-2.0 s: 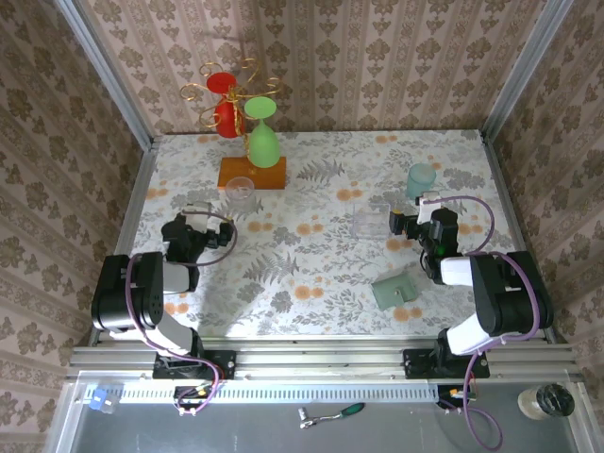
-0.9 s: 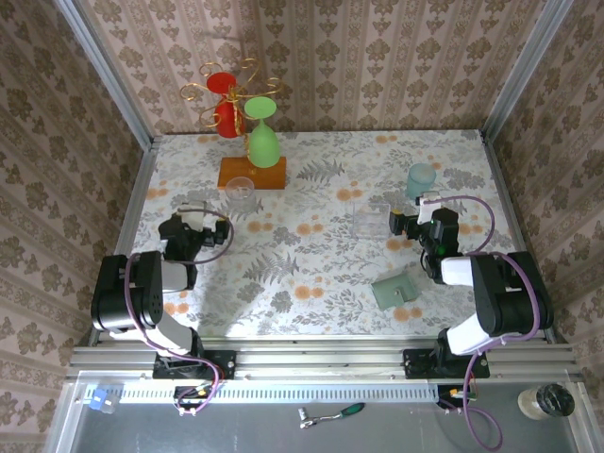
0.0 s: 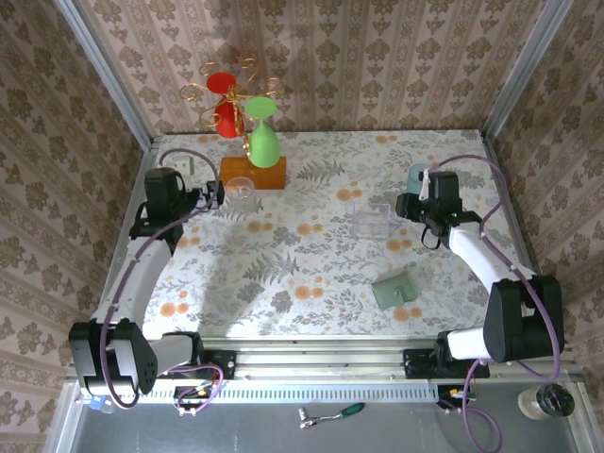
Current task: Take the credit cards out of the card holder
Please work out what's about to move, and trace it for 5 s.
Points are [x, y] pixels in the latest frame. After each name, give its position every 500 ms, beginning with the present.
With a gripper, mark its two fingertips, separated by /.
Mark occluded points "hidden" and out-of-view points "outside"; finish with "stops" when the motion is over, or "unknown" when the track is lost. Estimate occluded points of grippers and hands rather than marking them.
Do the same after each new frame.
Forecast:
clear plastic box: [371, 221] [371, 221] [371, 221] [366, 219] [353, 214] [340, 210] [325, 213] stops
robot's left gripper: [181, 187]/[216, 185] [185, 205]/[220, 205] stops
robot's right gripper: [401, 202]/[418, 204] [388, 208]/[397, 209] [387, 208]/[394, 209] [388, 210]/[392, 211] [385, 207]/[386, 207] [357, 198]/[357, 198] [343, 202]/[343, 202] [341, 198]/[344, 199] [349, 200]/[362, 202] [375, 236]/[393, 247] [387, 267]/[407, 297]

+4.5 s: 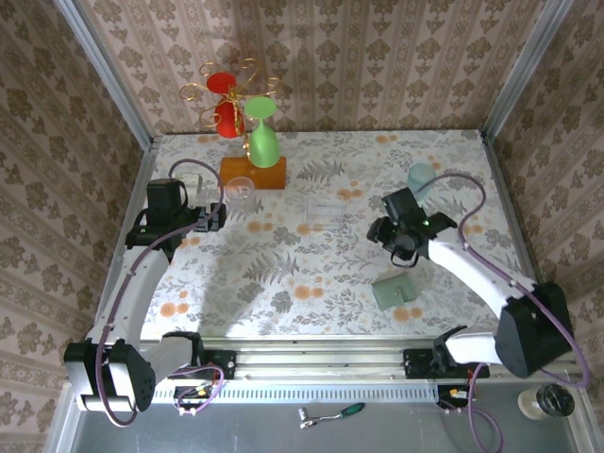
green card holder: [394, 291] [394, 291] [394, 291] [394, 291] [369, 287] [344, 283] [321, 279] stops
robot's left gripper: [183, 207]/[218, 209] [183, 207]/[218, 209] [183, 207]/[218, 209] [183, 207]/[218, 209] [183, 207]/[219, 209] [184, 207]/[219, 209] [192, 206]/[228, 208] [227, 231]/[258, 226] [253, 240]/[279, 233] [276, 260]/[290, 255] [281, 257]/[292, 252]
robot's right gripper: [375, 235]/[393, 245] [387, 267]/[407, 296] [383, 278]/[398, 309] [383, 279]/[397, 307] [386, 278]/[398, 301] [355, 269]/[375, 284] [309, 277]/[333, 281] [309, 281]/[336, 281] [314, 272]/[340, 271] [323, 277]/[338, 276] [320, 274]/[331, 274]

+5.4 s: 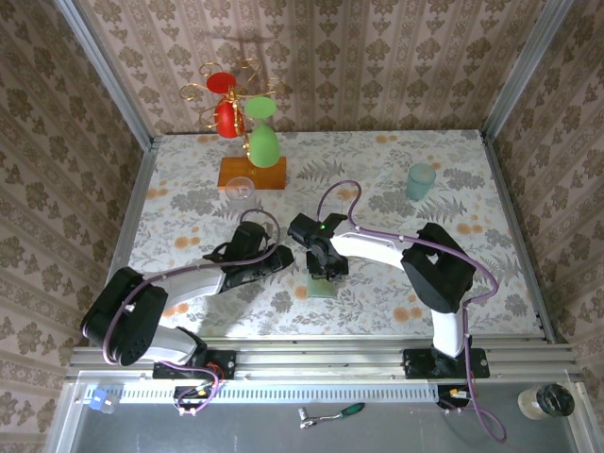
robot's left gripper: [287, 260]/[292, 257] [310, 271]/[310, 270] [316, 277]/[316, 277] [313, 278]/[314, 278] [314, 278]/[314, 278] [315, 277]/[315, 277] [312, 274]/[315, 272] [311, 262]/[316, 260] [312, 256]/[317, 254] [311, 258]/[316, 255] [309, 261]/[314, 258]
robot's right gripper: [323, 276]/[330, 276] [327, 275]/[327, 275] [327, 275]/[327, 275] [327, 274]/[327, 274] [339, 267]/[339, 267] [343, 267]/[345, 266] [349, 273]/[356, 273] [343, 278]/[349, 278] [336, 276]/[342, 277] [334, 277]/[340, 278] [331, 278]/[335, 279]

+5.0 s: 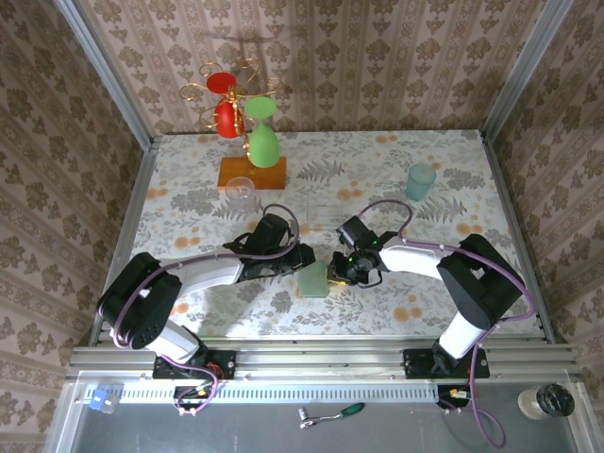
green card holder: [313, 278] [313, 278] [318, 281] [327, 281] [325, 277] [319, 275] [326, 274] [326, 271] [325, 268] stops
robot's left gripper: [309, 261]/[314, 258] [309, 262]/[314, 259] [308, 263]/[313, 260] [306, 262]/[311, 259] [296, 260]/[301, 258] [290, 258]/[295, 256] [303, 268]/[304, 268] [304, 273]/[304, 273] [298, 268]/[299, 268] stops
robot's right gripper: [331, 278]/[335, 279] [330, 277]/[332, 277] [335, 277]/[336, 277] [342, 274]/[343, 274] [339, 268]/[339, 268] [332, 259]/[333, 259] [355, 266]/[356, 266] [363, 275]/[364, 275] [357, 272]/[357, 272] [355, 263]/[356, 264] [357, 263]/[358, 264]

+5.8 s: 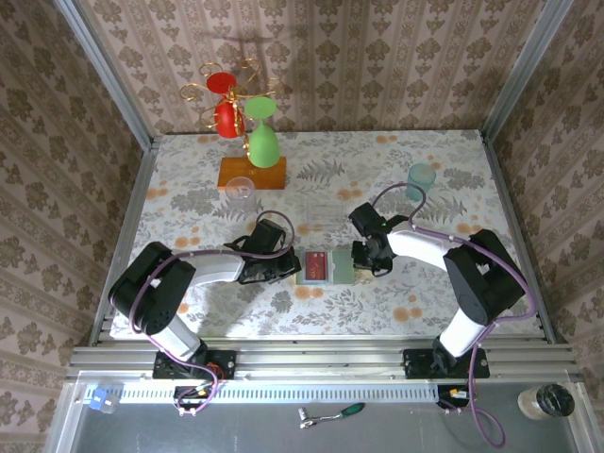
robot's right gripper: [361, 264]/[366, 265] [368, 265]/[380, 267] [368, 265]/[381, 267] [366, 255]/[378, 257] [349, 247]/[358, 249] [329, 257]/[335, 259] [319, 260]/[324, 262] stops

